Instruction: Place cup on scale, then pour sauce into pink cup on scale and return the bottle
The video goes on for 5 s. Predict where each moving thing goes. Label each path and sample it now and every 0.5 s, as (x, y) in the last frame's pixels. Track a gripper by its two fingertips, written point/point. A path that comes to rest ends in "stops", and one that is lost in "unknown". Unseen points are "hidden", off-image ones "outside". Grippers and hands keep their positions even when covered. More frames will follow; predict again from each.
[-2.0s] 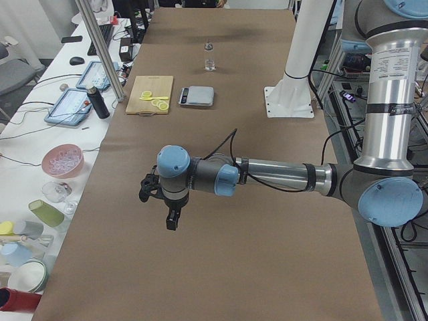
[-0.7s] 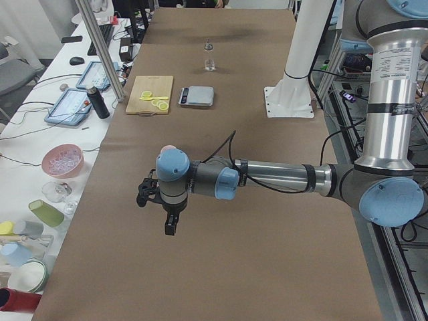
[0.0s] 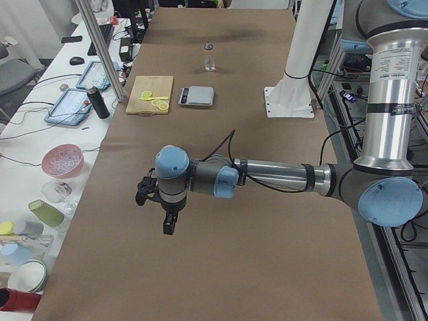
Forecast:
pink cup: (169, 156) (169, 156) (169, 156) (169, 156) (169, 156) (169, 156) (169, 156) (170, 156) (164, 137) (173, 108) (182, 84)
robot's left gripper: (171, 230)/(178, 207) (167, 221)/(173, 198) (159, 190)/(162, 169) (167, 157)/(167, 140) (170, 160)/(170, 145) (169, 167)/(169, 152) (172, 165)/(172, 155) (172, 159)/(172, 158) (165, 140)/(164, 139) (172, 107)/(172, 107) (187, 84)/(187, 84)
robot's right gripper: (205, 7)/(208, 2) (205, 6)/(208, 2) (205, 7)/(208, 2) (204, 6)/(207, 2) (204, 7)/(207, 2) (204, 7)/(206, 2) (204, 7)/(206, 2) (204, 7)/(206, 2) (201, 5)/(203, 0) (199, 3)/outside (198, 5)/(199, 0)

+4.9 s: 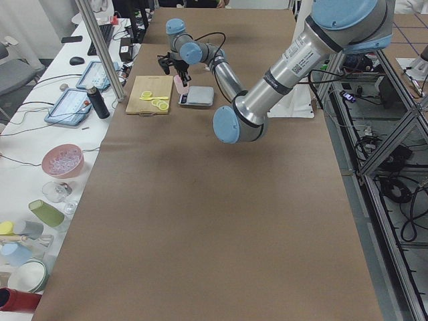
pink cup: (181, 84) (187, 85) (193, 87) (198, 88) stops
robot's left gripper: (185, 87)/(185, 86) (194, 82)/(194, 82) (201, 86)/(200, 86) (202, 88)/(202, 88) (202, 88)/(197, 82) (201, 92)/(193, 82) (198, 101)/(191, 90) (197, 110)/(191, 99) (197, 115)/(190, 104) (196, 117)/(191, 106) (195, 119)/(190, 108)
robot's right gripper: (198, 5)/(199, 0) (198, 5)/(199, 0) (198, 5)/(199, 0) (198, 5)/outside (197, 4)/outside (196, 2)/outside (202, 10)/(201, 5) (211, 19)/(208, 15) (219, 32)/(217, 27) (222, 42)/(220, 36) (222, 51)/(219, 44)

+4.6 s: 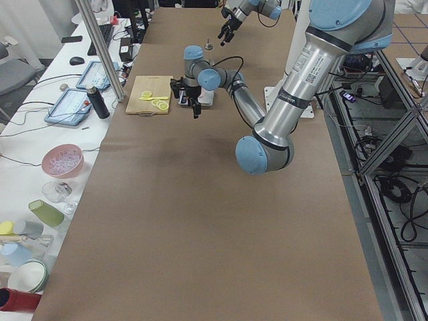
clear glass sauce bottle: (209, 57) (209, 57) (209, 57) (209, 57) (209, 57) (209, 57) (207, 57) (205, 56) (201, 54) (198, 53) (198, 54)
robot's left gripper: (196, 118)/(190, 107) (195, 120)/(190, 109) (195, 121)/(190, 110) (194, 122)/(189, 111) (193, 123)/(188, 112) (192, 124)/(187, 113) (192, 124)/(187, 112) (190, 123)/(186, 112) (179, 123)/(176, 111) (163, 135)/(165, 123) (159, 144)/(161, 131)
robot's right gripper: (222, 45)/(220, 38) (221, 52)/(218, 46) (219, 55)/(216, 48) (216, 58)/(213, 51) (212, 60)/(209, 52) (209, 60)/(206, 52) (207, 60)/(205, 54) (203, 57)/(200, 51) (197, 56)/(194, 48) (195, 59)/(192, 49) (195, 60)/(192, 50)

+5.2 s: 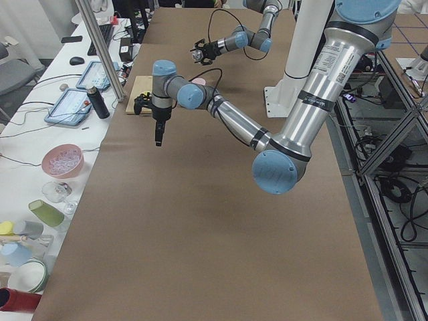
clear glass sauce bottle: (197, 55) (196, 57) (195, 60) (194, 60) (193, 57) (193, 56) (193, 54) (193, 49) (193, 44) (193, 41) (193, 40)
robot's left gripper: (159, 146)/(161, 133) (159, 148)/(161, 135) (158, 151)/(161, 138) (157, 154)/(159, 141) (157, 155)/(159, 142) (157, 155)/(159, 142) (157, 154)/(159, 141) (156, 152)/(158, 139) (157, 147)/(159, 134) (157, 143)/(159, 130) (157, 142)/(160, 129)
robot's right gripper: (196, 62)/(192, 52) (196, 65)/(192, 56) (193, 67)/(190, 58) (192, 64)/(189, 56) (191, 61)/(188, 54) (190, 59)/(188, 52) (191, 61)/(189, 53) (193, 64)/(190, 54) (192, 51)/(189, 41) (190, 45)/(189, 37) (188, 40)/(187, 34)

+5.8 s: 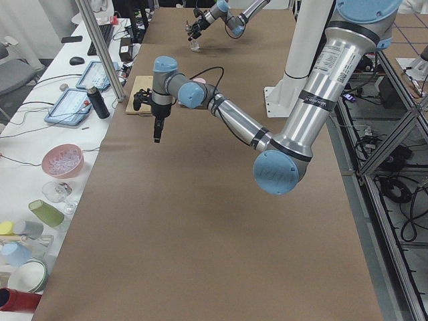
robot's left gripper: (157, 142)/(160, 129) (157, 142)/(160, 129) (157, 142)/(160, 129) (157, 142)/(160, 129) (157, 142)/(160, 129) (157, 142)/(160, 129) (158, 143)/(160, 129) (156, 142)/(159, 128) (145, 156)/(149, 140) (145, 199)/(151, 178) (158, 216)/(162, 193)
robot's right gripper: (190, 40)/(189, 35) (190, 41)/(189, 36) (192, 39)/(191, 33) (201, 34)/(200, 28) (209, 30)/(207, 24) (210, 13)/(208, 10) outside outside (207, 2)/outside (215, 6)/(216, 1) (216, 7)/(217, 2)

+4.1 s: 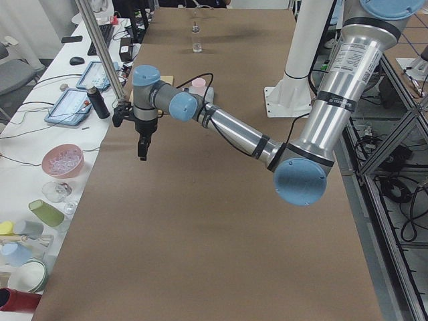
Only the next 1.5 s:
robot's left gripper: (143, 162)/(148, 146) (148, 203)/(154, 181) (159, 218)/(163, 194) (161, 222)/(164, 198)

